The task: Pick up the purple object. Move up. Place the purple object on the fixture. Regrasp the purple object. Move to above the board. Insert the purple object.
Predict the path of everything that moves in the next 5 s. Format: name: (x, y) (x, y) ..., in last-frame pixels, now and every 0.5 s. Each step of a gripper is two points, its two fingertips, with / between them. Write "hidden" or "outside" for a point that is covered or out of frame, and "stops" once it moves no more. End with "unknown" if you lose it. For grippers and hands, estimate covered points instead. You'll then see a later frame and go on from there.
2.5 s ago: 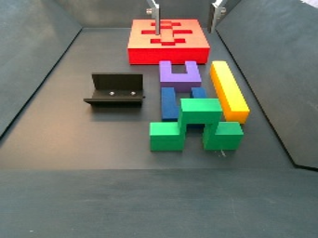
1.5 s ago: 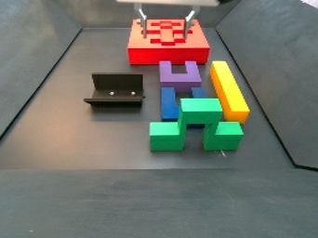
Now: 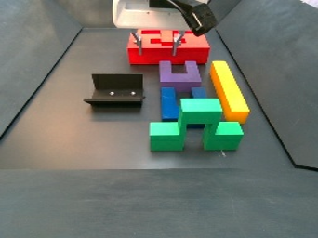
purple U-shaped block: (180, 76) (180, 76) (180, 76) (180, 76) (180, 76) (179, 76) (178, 76) (180, 77) (181, 78) (182, 68) (176, 60)
gripper: (140, 52)/(171, 53) (145, 52)/(176, 53) (140, 60)/(170, 60) (147, 59)/(177, 59) (147, 65)/(176, 65) (148, 69)/(177, 68) (156, 68)/(169, 68) (156, 71)/(169, 71) (157, 71)/(170, 71) (157, 57)/(171, 57) (156, 54)/(170, 54)

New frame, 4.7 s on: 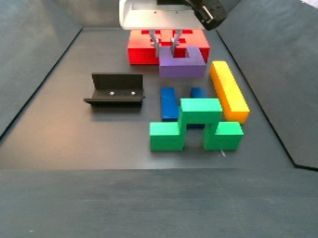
purple U-shaped block: (182, 62) (169, 57) (149, 48) (130, 43) (121, 39) (119, 41) (120, 49) (108, 48) (99, 52) (106, 66) (118, 77)
gripper: (156, 55)/(170, 55) (148, 50)/(163, 51) (125, 36)/(141, 38) (109, 26)/(126, 29) (97, 23)/(114, 26) (94, 25)/(112, 26) (95, 42)/(112, 41) (85, 34)/(103, 35) (68, 29)/(87, 31) (85, 52)/(102, 53) (94, 62)/(110, 62)

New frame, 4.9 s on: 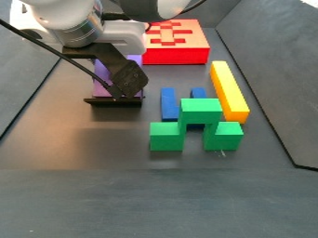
gripper: (94, 61)/(110, 61) (84, 61)/(120, 62) (78, 62)/(114, 61) (79, 55)/(114, 53) (83, 50)/(117, 49) (86, 43)/(120, 43) (72, 45)/(110, 47) (73, 47)/(110, 49) (80, 61)/(115, 63) (83, 69)/(117, 71) (90, 67)/(106, 68)

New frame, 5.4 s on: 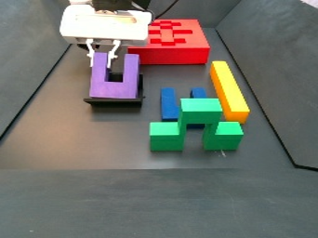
purple U-shaped block: (115, 77) (115, 75) (111, 58) (98, 3) hidden hidden hidden hidden hidden hidden (175, 0)
gripper: (93, 68)/(108, 69) (94, 68)/(110, 69) (87, 45)/(104, 46) outside outside outside outside outside outside outside outside

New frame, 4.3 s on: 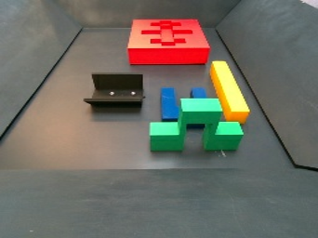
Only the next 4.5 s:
purple U-shaped block: hidden hidden (173, 1) (167, 5) (161, 7) (163, 9) (165, 10) (167, 12) (167, 13) (167, 14)
gripper: outside outside outside outside outside outside outside (151, 1)/(162, 3) (152, 2)/(163, 4) (150, 13)/(161, 14)

